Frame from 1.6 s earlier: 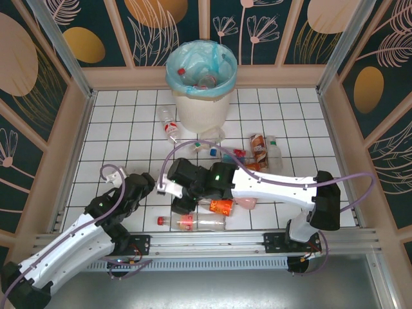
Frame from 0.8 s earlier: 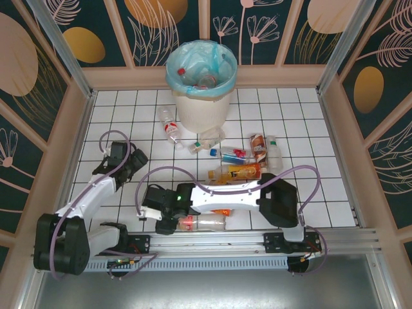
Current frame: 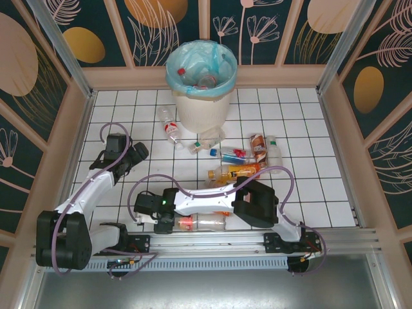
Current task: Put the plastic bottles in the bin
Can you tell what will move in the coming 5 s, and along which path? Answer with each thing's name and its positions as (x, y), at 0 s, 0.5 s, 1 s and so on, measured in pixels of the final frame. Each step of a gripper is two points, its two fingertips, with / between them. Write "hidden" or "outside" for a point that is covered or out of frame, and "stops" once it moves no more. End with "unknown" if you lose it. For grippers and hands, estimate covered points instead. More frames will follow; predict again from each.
clear cola bottle with red cap and red label: (194, 222) (193, 195) (192, 168) (195, 124) (203, 53) (194, 62) (196, 61) (207, 60) (210, 71) (205, 74) (201, 77)
robot's left gripper: (125, 160)/(142, 150) (124, 151)/(141, 141) (120, 119)/(135, 111) (147, 105)/(160, 100) (153, 85)/(166, 84) (155, 80)/(169, 79) (153, 79)/(168, 79) (150, 81)/(165, 79) (149, 87)/(165, 85) stops
robot's right gripper: (163, 228)/(164, 217) (161, 222)/(161, 215) (151, 165)/(154, 158) (171, 92)/(178, 86) (204, 13)/(213, 10) (188, 33)/(194, 30) (193, 30)/(199, 27) (201, 28)/(208, 25) (199, 44)/(208, 40) (200, 41)/(208, 37) (198, 52)/(204, 50)

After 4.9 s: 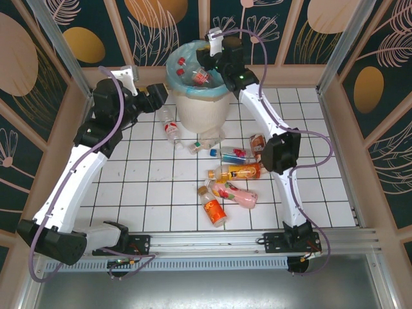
clear water bottle with white cap: (170, 126) (170, 126) (170, 126) (170, 126) (170, 126) (167, 127) (163, 128) (160, 129) (165, 134) (170, 139) (171, 140)
robot's left gripper: (147, 90)/(163, 86) (154, 111)/(169, 108) (155, 157)/(169, 153) (151, 166)/(164, 160) (144, 162)/(158, 155) (143, 162)/(157, 155) (138, 161)/(154, 155) (115, 112)/(141, 118) (140, 108)/(152, 133) (152, 117)/(157, 143) (149, 118)/(152, 142)
robot's right gripper: (198, 50)/(204, 48) (188, 58)/(197, 53) (186, 148)/(193, 142) (179, 154)/(188, 151) (175, 144)/(184, 142) (175, 145)/(185, 142) (177, 146)/(182, 145) (172, 151)/(178, 148) (193, 148)/(197, 146) (195, 157)/(199, 155) (197, 157)/(200, 155)

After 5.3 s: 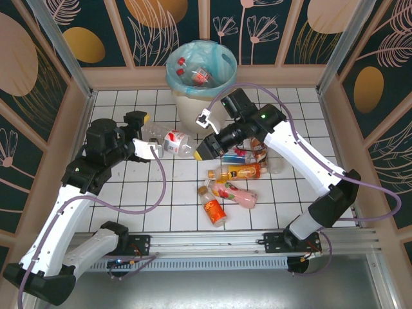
clear cola bottle with red cap and red label: (201, 77) (201, 77) (201, 77) hidden hidden (201, 77) (201, 77) (201, 77) (201, 77) (200, 81) (199, 86)
clear water bottle with white cap: (171, 140) (171, 138) (169, 132) (163, 120) (157, 108) (161, 111) (162, 113) (179, 44) (220, 63) (213, 70) (206, 77)
robot's left gripper: (148, 117)/(152, 143) (148, 121)/(152, 140) (147, 119)/(153, 134) (153, 120)/(164, 132) (150, 118)/(162, 129) (154, 121)/(165, 132) (152, 120)/(165, 133) (124, 111)/(152, 125) (116, 116)/(145, 126) (119, 119)/(147, 127) (118, 119)/(146, 127)
robot's right gripper: (196, 157)/(199, 155) (198, 153)/(200, 151) (198, 141)/(204, 135) (197, 97)/(206, 84) (172, 83)/(177, 68) (166, 95)/(167, 81) (163, 90)/(164, 83) (182, 16)/(189, 11) (215, 36)/(222, 35) (214, 42)/(221, 40) (199, 68)/(205, 65)

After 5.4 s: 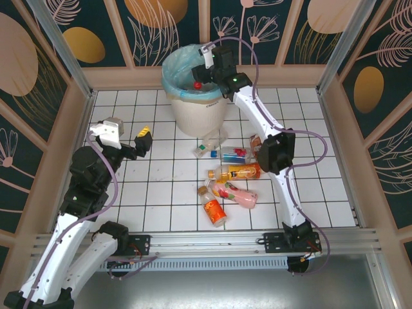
robot's left gripper: (118, 119)/(146, 126) (117, 120)/(141, 124) (147, 152)/(161, 149) (165, 172)/(179, 169) (170, 157)/(185, 160) (168, 154)/(183, 158) (170, 155)/(185, 160) (167, 151)/(184, 155) (162, 149)/(180, 154) (154, 152)/(173, 155) (149, 155)/(169, 158)
robot's right gripper: (196, 69)/(208, 64) (192, 50)/(209, 43) (208, 118)/(220, 113) (209, 156)/(217, 152) (205, 159)/(212, 154) (192, 156)/(198, 153) (193, 162)/(200, 157) (192, 176)/(201, 172) (194, 191)/(203, 187) (197, 194)/(207, 189) (197, 198)/(206, 192)

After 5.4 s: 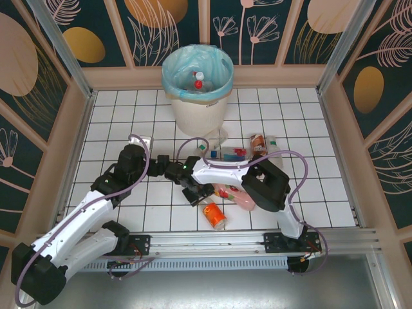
clear cola bottle with red cap and red label: (199, 89) (199, 89) hidden hidden (199, 89) (201, 88) (203, 87) hidden hidden (213, 88) (213, 88)
orange-label NFC juice bottle: (211, 211) (202, 192) (194, 136) (201, 83) (198, 63) (196, 63) (195, 68) (196, 78) (200, 82) stops
robot's left gripper: (145, 154)/(166, 156) (140, 148)/(162, 149) (137, 104)/(162, 106) (130, 78)/(157, 79) (141, 72)/(167, 74) (148, 85)/(172, 87) (139, 84)/(163, 84) (139, 84)/(163, 84) (139, 84)/(163, 85) (148, 83)/(171, 86) (171, 129)/(186, 130)
robot's right gripper: (198, 201)/(207, 195) (195, 192)/(203, 186) (172, 105)/(182, 102) (193, 59)/(203, 57) (199, 34)/(209, 32) (184, 47)/(191, 44) (191, 47)/(198, 44) (186, 57)/(199, 52) (186, 60)/(197, 56) (193, 46)/(206, 43) (195, 152)/(205, 143)

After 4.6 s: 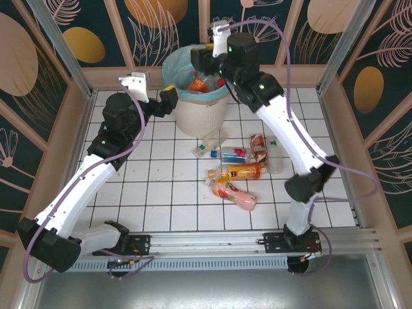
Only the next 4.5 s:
pink fruit drink bottle: (233, 195) (233, 195) (233, 195) (233, 195) (230, 196) (225, 194) (214, 182) (203, 160) (193, 116) (182, 71)
robot's left gripper: (150, 83)/(173, 86) (171, 142)/(186, 142) (175, 168)/(188, 164) (176, 171)/(189, 166) (176, 171)/(189, 166) (176, 167)/(189, 163) (181, 144)/(193, 142) (187, 146)/(192, 146) (188, 146)/(191, 145) (166, 68)/(171, 68)
robot's right gripper: (193, 51)/(206, 48) (202, 165)/(212, 157) (216, 189)/(229, 179) (218, 197)/(234, 186) (222, 200)/(236, 188) (219, 199)/(229, 190) (199, 178)/(210, 171) (195, 172)/(205, 165) (194, 173)/(208, 164) (211, 129)/(236, 122)

